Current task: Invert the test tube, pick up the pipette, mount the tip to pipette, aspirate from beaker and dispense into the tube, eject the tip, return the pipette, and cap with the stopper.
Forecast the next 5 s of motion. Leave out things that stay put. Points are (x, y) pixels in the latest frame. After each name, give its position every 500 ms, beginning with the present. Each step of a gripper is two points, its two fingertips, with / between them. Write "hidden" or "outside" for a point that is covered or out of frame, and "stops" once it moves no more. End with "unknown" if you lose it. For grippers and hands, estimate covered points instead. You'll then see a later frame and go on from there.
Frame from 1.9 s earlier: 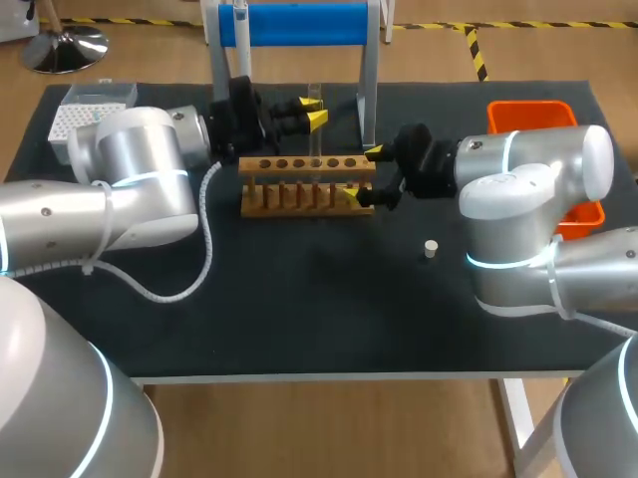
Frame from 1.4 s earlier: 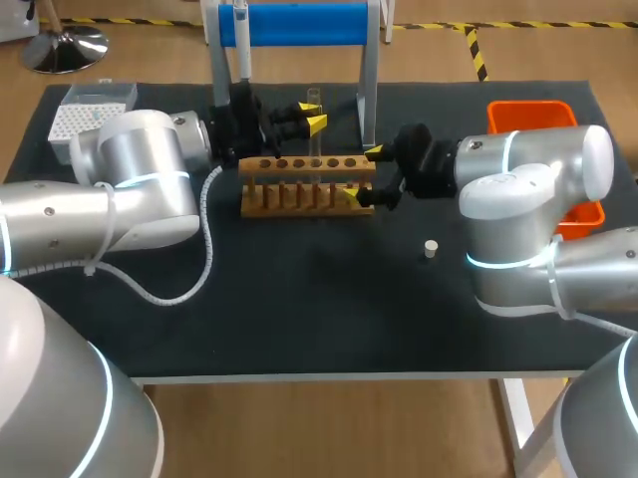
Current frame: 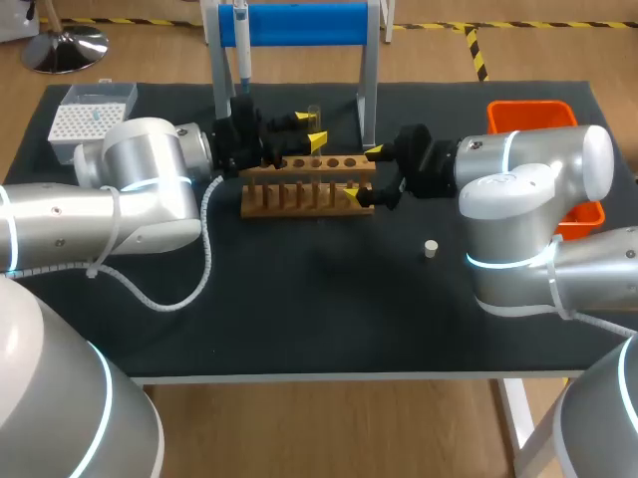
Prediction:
robot's left gripper: (318, 119)/(326, 133) (305, 99)/(321, 126) (245, 112)/(269, 138) (209, 120)/(236, 148) (143, 127)/(177, 151) (22, 148)/(70, 162) (4, 142)/(56, 154) (17, 131)/(67, 141) (27, 122)/(74, 130) (29, 106)/(74, 114) (33, 102)/(77, 110)

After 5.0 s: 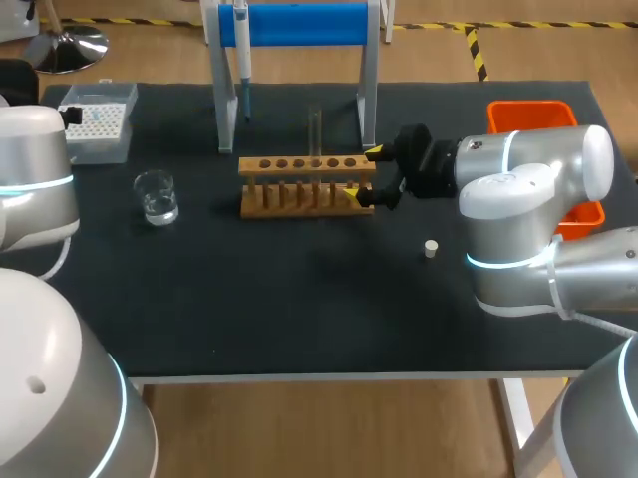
robot's left gripper: (33, 102)/(77, 110) (33, 102)/(77, 110) (45, 106)/(88, 114) (58, 106)/(101, 113) (68, 107)/(110, 114) (71, 107)/(113, 112) (82, 110)/(111, 114) (86, 109)/(105, 112) (87, 111)/(106, 113) (89, 111)/(104, 113) (95, 112)/(98, 112)

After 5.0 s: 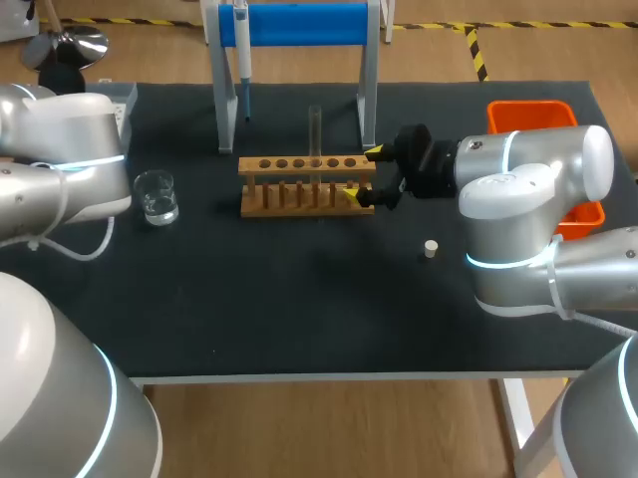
blue pipette tip: hidden hidden hidden hidden hidden hidden hidden hidden (74, 85) (115, 88) (165, 98)
robot's left gripper: (95, 112)/(98, 112) (92, 106)/(95, 107) (89, 101)/(92, 102) (87, 99)/(90, 99) (84, 94)/(87, 95) (85, 91)/(89, 92) (79, 77)/(83, 78) (81, 62)/(84, 63) (69, 64)/(72, 66) (112, 68)/(114, 70) (174, 81)/(175, 84)

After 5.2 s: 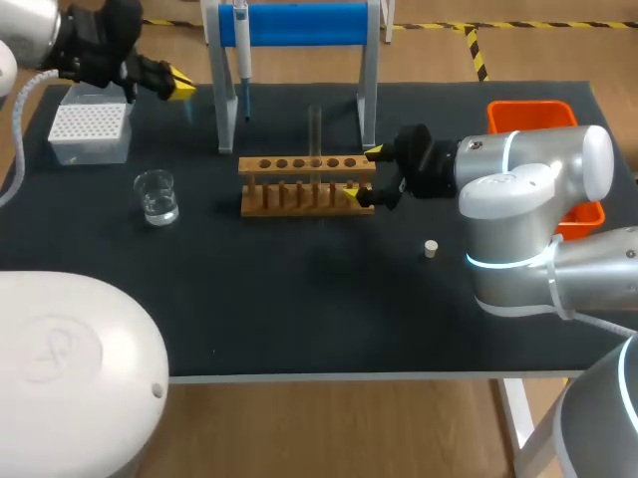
blue pipette tip: (187, 104) (198, 105) (217, 108) (268, 122) (280, 127) (291, 132) stops
robot's left gripper: (195, 88)/(196, 91) (210, 88)/(211, 90) (217, 93)/(217, 95) (275, 107)/(275, 110) (303, 117)/(303, 120) stops
robot's right gripper: (344, 193)/(362, 159) (344, 193)/(362, 159) (344, 193)/(362, 159) (344, 193)/(362, 159) (344, 193)/(362, 159) (351, 183)/(369, 150) (371, 172)/(382, 135) (407, 165)/(406, 127) (392, 161)/(385, 123) (356, 163)/(349, 124) (324, 163)/(318, 127)

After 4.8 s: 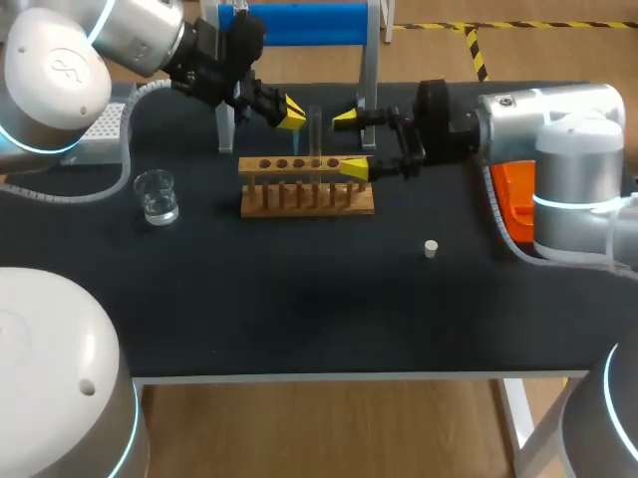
blue pipette tip: (296, 134) (296, 134) (296, 134) (296, 134) (296, 134) (296, 134) (298, 134) (317, 134) (379, 144) (437, 155) (476, 166)
robot's left gripper: (303, 119)/(304, 121) (303, 119)/(304, 121) (303, 119)/(304, 121) (303, 119)/(304, 121) (303, 119)/(304, 121) (303, 119)/(304, 121) (303, 117)/(303, 120) (302, 106)/(305, 134) (301, 101)/(306, 139) stops
robot's right gripper: (336, 165)/(329, 127) (309, 162)/(304, 125) (291, 160)/(287, 122) (279, 153)/(275, 121) (279, 148)/(275, 125) (277, 142)/(274, 128) (276, 138)/(275, 135) (294, 138)/(293, 136) (365, 152)/(364, 150) (430, 157)/(430, 154) (455, 175)/(454, 172)

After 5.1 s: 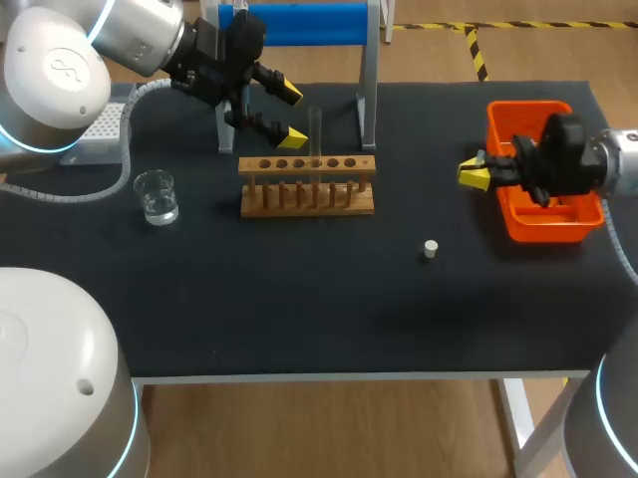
robot's left gripper: (301, 101)/(306, 139) (301, 101)/(306, 139) (247, 90)/(261, 122) (180, 69)/(210, 97) (160, 57)/(202, 78) (165, 47)/(211, 64) (171, 38)/(221, 51) (184, 37)/(235, 45) (197, 35)/(246, 40) (208, 35)/(256, 41) (214, 31)/(260, 37)

